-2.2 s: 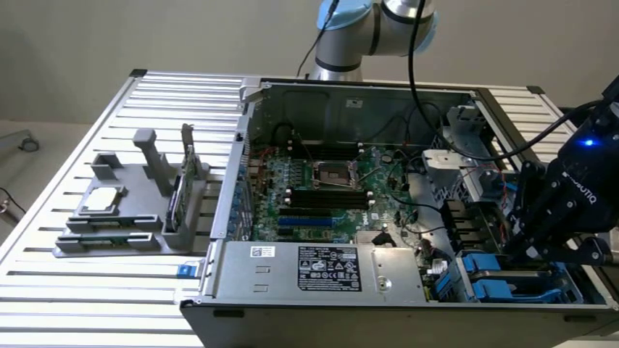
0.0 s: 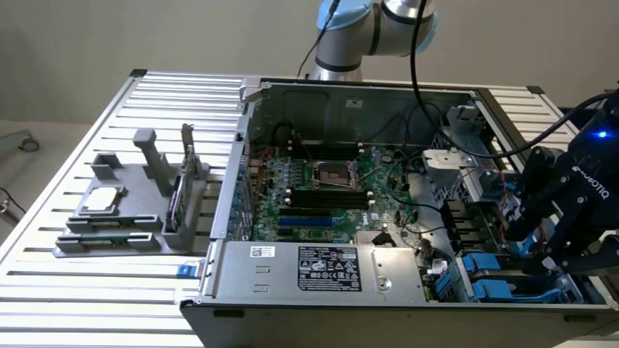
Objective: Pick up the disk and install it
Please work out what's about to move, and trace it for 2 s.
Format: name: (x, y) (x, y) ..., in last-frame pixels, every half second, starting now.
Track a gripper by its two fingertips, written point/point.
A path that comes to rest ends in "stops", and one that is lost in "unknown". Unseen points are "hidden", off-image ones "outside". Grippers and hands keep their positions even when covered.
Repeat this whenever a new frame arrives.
gripper: (524, 273)/(509, 243) (526, 274)/(510, 244) (519, 270)/(510, 252) (500, 265)/(499, 264) (479, 264)/(479, 264)

